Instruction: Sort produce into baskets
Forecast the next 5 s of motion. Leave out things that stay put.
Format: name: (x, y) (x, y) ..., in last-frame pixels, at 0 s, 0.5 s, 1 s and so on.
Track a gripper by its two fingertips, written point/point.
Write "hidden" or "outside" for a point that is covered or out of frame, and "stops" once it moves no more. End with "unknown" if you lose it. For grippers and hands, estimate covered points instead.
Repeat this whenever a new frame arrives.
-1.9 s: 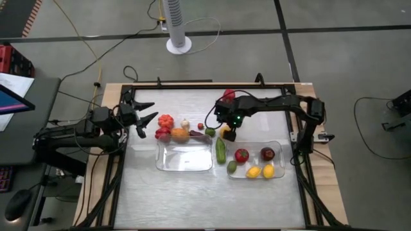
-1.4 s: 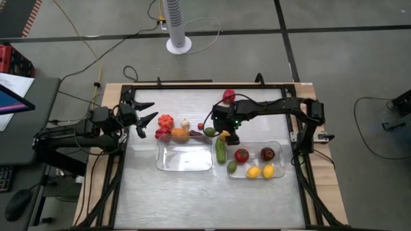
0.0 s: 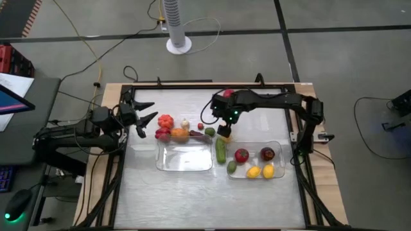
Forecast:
yellow-orange mango: (227, 135) (230, 135) (233, 134) (236, 134) (237, 135) (238, 135) (238, 135) (238, 135) (239, 136) (238, 133) (236, 126)
robot's right gripper: (222, 132)/(226, 121) (224, 138)/(230, 127) (224, 137)/(230, 126) (229, 138)/(233, 129) (230, 135)/(233, 130) (230, 130)/(233, 121) (234, 135)/(237, 127) (236, 139)/(239, 130) (237, 139)/(239, 130) (236, 137)/(238, 130) (237, 129)/(239, 122)

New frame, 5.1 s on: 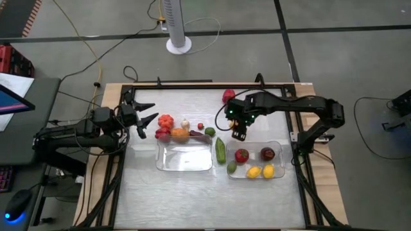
yellow-orange mango: (236, 125) (234, 146) (243, 149) (251, 153) (255, 154) stops
small orange pumpkin: (166, 122) (166, 122) (166, 122) (166, 122) (166, 122) (166, 122) (166, 122) (165, 122) (161, 124) (162, 121) (183, 122)
robot's left gripper: (155, 105)/(159, 113) (155, 105)/(159, 113) (155, 105)/(159, 113) (156, 106)/(159, 114) (163, 104)/(166, 112) (175, 109)/(178, 116) (167, 113)/(170, 119) (166, 111)/(172, 119) (165, 117)/(172, 125) (166, 114)/(172, 122) (188, 115)/(192, 123)
robot's right gripper: (236, 131)/(238, 123) (233, 150)/(236, 141) (241, 155)/(245, 144) (251, 160)/(255, 147) (253, 135)/(258, 123) (248, 108)/(258, 99) (245, 89)/(255, 81) (239, 90)/(248, 81) stops

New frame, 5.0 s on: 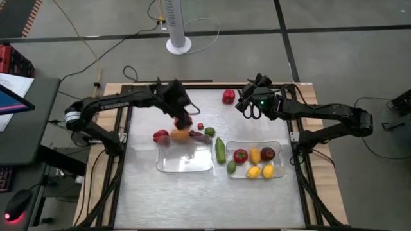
small orange pumpkin: (183, 122) (185, 142) (192, 150) (196, 155) (196, 155) (196, 155) (197, 155) stops
robot's left gripper: (188, 115)/(192, 123) (191, 135)/(194, 146) (183, 131)/(188, 146) (153, 121)/(162, 131) (154, 123)/(163, 130) (147, 122)/(155, 131) (153, 132)/(155, 145) (152, 135)/(154, 147) (154, 132)/(156, 145) (156, 129)/(157, 141) (162, 123)/(164, 135)

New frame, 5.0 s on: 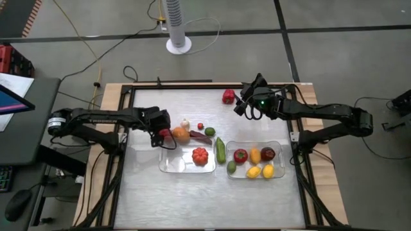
red bell pepper: (164, 133) (166, 124) (166, 123) (166, 124) (167, 124) (173, 114) (182, 137) (185, 147) (180, 150) (175, 152) (174, 153)
robot's left gripper: (162, 123)/(164, 135) (159, 107)/(163, 119) (162, 111)/(167, 122) (165, 117)/(168, 128) (167, 118)/(169, 129) (172, 105)/(173, 117) (185, 136)/(185, 147) (184, 140)/(184, 153) (183, 135)/(185, 151) (180, 113)/(186, 126) (175, 112)/(183, 120)

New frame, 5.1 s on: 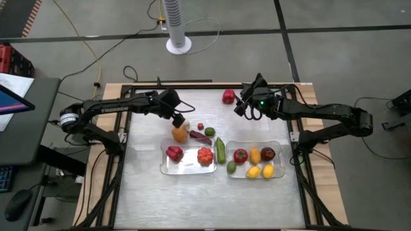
white garlic bulb: (185, 124) hidden hidden hidden hidden (182, 119) (187, 135) (190, 146) (192, 148) stops
robot's left gripper: (175, 111)/(182, 119) (185, 118)/(191, 125) (184, 116)/(190, 124) (183, 119)/(189, 127) (184, 120)/(189, 127) (184, 122)/(187, 126) (195, 126)/(196, 132) (192, 140)/(193, 152) (193, 122)/(195, 134) (199, 118)/(201, 127) (201, 121)/(202, 130)

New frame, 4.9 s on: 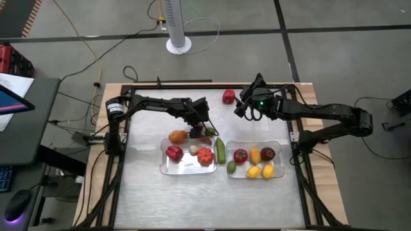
small strawberry: (200, 126) hidden hidden hidden (186, 169) stops
green lime: (210, 132) (210, 132) (210, 132) (210, 132) (210, 132) (210, 132) (208, 132) (207, 132) hidden hidden (231, 155)
robot's left gripper: (200, 121)/(201, 130) (201, 124)/(202, 127) (201, 113)/(202, 116) (198, 137)/(198, 146) (200, 118)/(202, 129) (210, 120)/(211, 129) (213, 129)/(212, 137) (210, 128)/(209, 135) (215, 121)/(214, 128) (236, 136)/(235, 143) (235, 140)/(234, 154)
robot's right gripper: (233, 95)/(241, 85) (233, 95)/(241, 85) (233, 95)/(241, 85) (233, 95)/(241, 85) (232, 97)/(240, 87) (233, 97)/(240, 87) (233, 97)/(240, 87) (232, 97)/(240, 87) (236, 96)/(244, 86) (250, 93)/(259, 83) (250, 91)/(259, 82)

